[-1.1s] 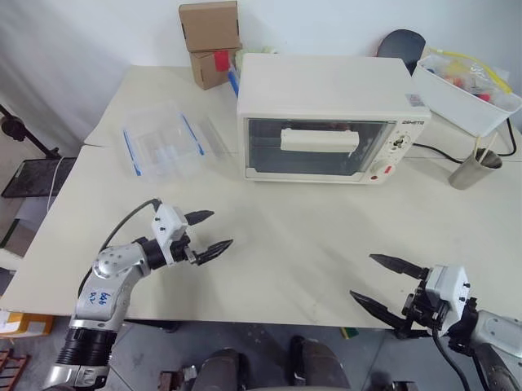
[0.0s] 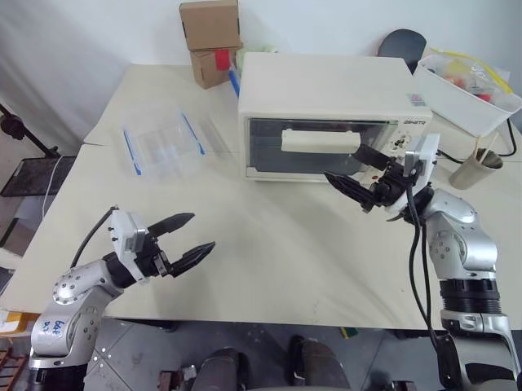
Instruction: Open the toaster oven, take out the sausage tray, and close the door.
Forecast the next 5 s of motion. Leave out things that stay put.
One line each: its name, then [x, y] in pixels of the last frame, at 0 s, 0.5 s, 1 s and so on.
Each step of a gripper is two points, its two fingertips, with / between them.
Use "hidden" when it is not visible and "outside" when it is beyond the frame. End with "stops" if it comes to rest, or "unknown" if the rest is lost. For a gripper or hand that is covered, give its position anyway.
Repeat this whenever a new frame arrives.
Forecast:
glass oven door with white handle: [314, 149] [316, 180] [312, 186] [312, 209] [307, 209] [304, 208] [301, 208] [299, 206] [300, 203] [307, 204] [305, 204]
metal baking tray: [310, 123] [310, 123] [310, 123] [318, 124] [311, 124] [307, 123] [303, 123] [302, 123] [303, 134] [310, 166] [306, 188]
red sausage on skewer: [333, 125] [333, 125] [333, 125] [341, 126] [334, 126] [331, 125] [327, 124] [323, 123] [320, 134] [326, 176] [321, 199]
red sausage on skewer: [342, 123] [342, 123] [342, 123] [350, 125] [343, 124] [339, 123] [336, 123] [333, 122] [332, 134] [345, 178] [343, 195]
left gripper: [195, 214]/[215, 242] [203, 156]/[221, 173] [266, 161]/[267, 165] [267, 203]/[268, 205] [248, 201]/[258, 211] [225, 196]/[246, 214] [222, 176]/[248, 202] [244, 146]/[267, 172] [245, 136]/[266, 159] [232, 153]/[250, 171] [233, 188]/[243, 195]
right gripper: [344, 147]/[324, 172] [336, 193]/[319, 232] [336, 201]/[318, 241] [411, 238]/[382, 266] [386, 201]/[360, 223] [342, 157]/[323, 171] [306, 132]/[296, 137] [295, 129]/[293, 132] [295, 146]/[295, 150] [302, 182]/[303, 189] [298, 204]/[301, 210]

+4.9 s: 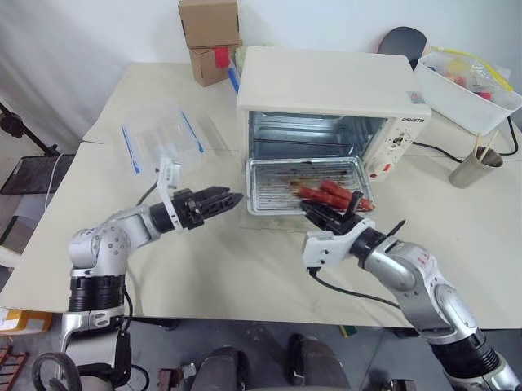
glass oven door with white handle: [305, 204] [305, 204] [305, 204] [304, 205] [300, 206] [300, 204] [300, 200] [309, 181] [317, 163] [326, 147] [332, 148]
metal baking tray: [309, 186] [292, 195] [280, 194] [263, 186] [226, 202] [190, 208] [163, 201] [203, 215] [242, 228] [283, 235] [307, 235]
red sausage on skewer: [324, 198] [310, 205] [299, 202] [287, 196] [248, 205] [214, 208] [185, 193] [224, 216] [264, 239] [303, 256] [322, 255]
red sausage on skewer: [346, 195] [330, 198] [317, 193] [303, 182] [257, 189] [218, 190] [184, 176] [229, 202] [274, 228] [318, 248] [339, 253]
left gripper: [230, 189]/[243, 195] [245, 186]/[242, 191] [250, 191]/[246, 196] [236, 191]/[233, 196] [201, 209]/[199, 214] [169, 219]/[169, 224] [146, 218]/[147, 224] [181, 224]/[180, 230] [216, 230]/[214, 235] [252, 231]/[249, 235] [280, 224]/[276, 228]
right gripper: [301, 202]/[303, 209] [287, 212]/[290, 218] [279, 210]/[281, 221] [294, 203]/[291, 230] [358, 218]/[356, 228] [377, 228]/[377, 231] [351, 218]/[351, 221] [364, 232]/[360, 252] [377, 247]/[370, 282] [387, 259]/[378, 309] [396, 261]/[380, 310]

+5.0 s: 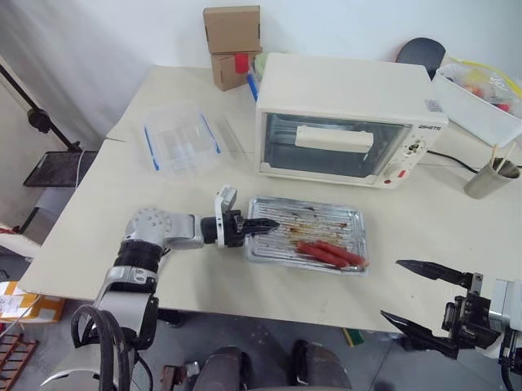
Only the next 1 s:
glass oven door with white handle: [332, 148] [329, 147] [311, 145]
metal baking tray: [307, 235] [303, 243] [290, 244]
red sausage on skewer: [339, 253] [337, 253] [325, 249]
left gripper: [280, 224]/[276, 228] [282, 221]/[274, 226] [207, 238]/[216, 253]
right gripper: [396, 261]/[380, 310] [396, 257]/[378, 306] [391, 245]/[376, 292]

